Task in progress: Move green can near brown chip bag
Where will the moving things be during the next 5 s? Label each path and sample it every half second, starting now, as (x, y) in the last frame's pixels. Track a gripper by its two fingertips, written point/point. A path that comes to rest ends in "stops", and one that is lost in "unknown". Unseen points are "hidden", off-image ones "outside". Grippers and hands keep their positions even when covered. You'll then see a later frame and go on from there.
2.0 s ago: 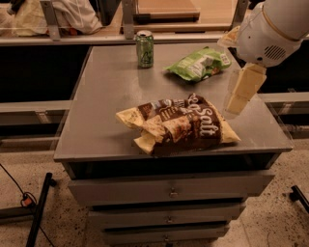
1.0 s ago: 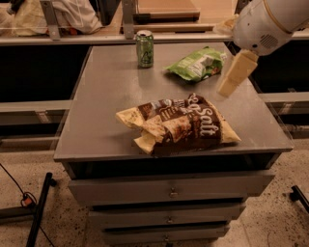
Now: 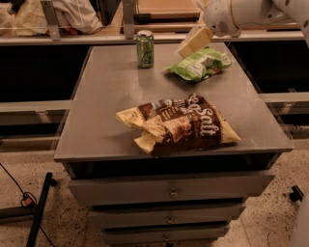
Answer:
robot gripper: (178, 55)/(190, 0) (168, 52)/(185, 1) (162, 52)/(181, 2) (157, 54)/(175, 10) (152, 57)/(170, 17) (146, 62)/(163, 24) (140, 65)/(156, 28) (137, 65)/(153, 29) (134, 65)/(150, 30) (133, 62)/(146, 35) (136, 54)/(141, 42)

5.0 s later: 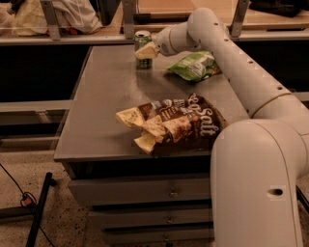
green soda can: (143, 50) (141, 49) (141, 50) (148, 52) (156, 55) (164, 62) (168, 74) (166, 81) (163, 84) (161, 85) (161, 82)
robot gripper: (136, 54)/(141, 42) (135, 54)/(140, 43) (136, 55)/(140, 43) (144, 58)/(148, 45) (154, 61)/(156, 47) (161, 67)/(164, 52) (167, 79)/(169, 63) (165, 88)/(167, 71) (162, 92)/(165, 74) (161, 93)/(163, 74) (162, 90)/(163, 70)

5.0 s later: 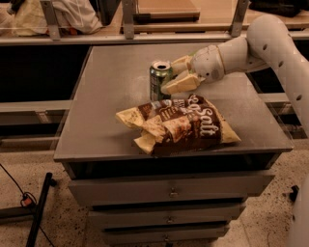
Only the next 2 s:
robot gripper: (162, 90)/(163, 70) (169, 101)/(162, 62) (173, 100)/(165, 54) (178, 90)/(171, 40) (186, 73)/(184, 19)

